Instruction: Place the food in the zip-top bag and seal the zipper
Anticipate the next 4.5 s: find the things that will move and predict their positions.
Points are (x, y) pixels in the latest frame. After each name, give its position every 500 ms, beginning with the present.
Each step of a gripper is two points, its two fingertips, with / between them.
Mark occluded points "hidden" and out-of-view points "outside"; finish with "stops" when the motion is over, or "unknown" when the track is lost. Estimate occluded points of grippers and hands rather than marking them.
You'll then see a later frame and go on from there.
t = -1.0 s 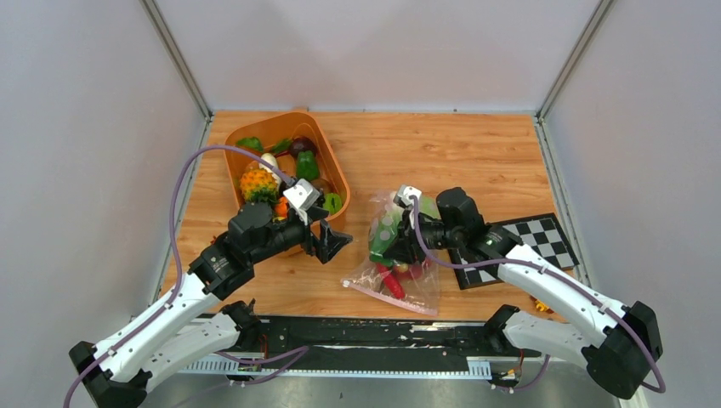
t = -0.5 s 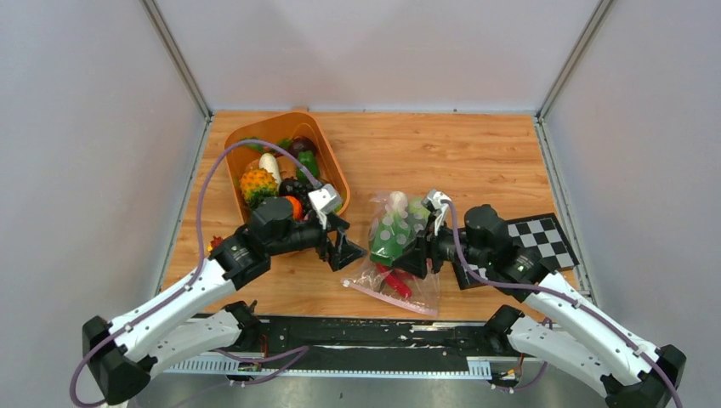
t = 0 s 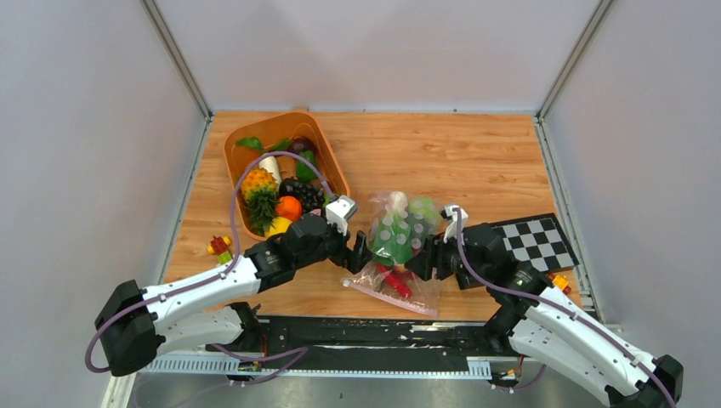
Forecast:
robot's left gripper: (351, 237)/(374, 253) (297, 225)/(328, 231) (341, 230)/(365, 244) (362, 233)/(384, 248) (348, 238)/(373, 249) (345, 224)/(370, 239) (320, 192)/(350, 209) (272, 181)/(308, 191) (232, 178)/(267, 175) (241, 181)/(275, 177)
robot's right gripper: (405, 264)/(418, 259) (409, 259)/(424, 255) (421, 234)/(448, 233) (409, 238)/(432, 242) (389, 229)/(410, 231) (405, 209)/(433, 208) (444, 200)/(479, 200) (459, 198)/(495, 200) (466, 178)/(503, 185) (473, 176)/(510, 186)

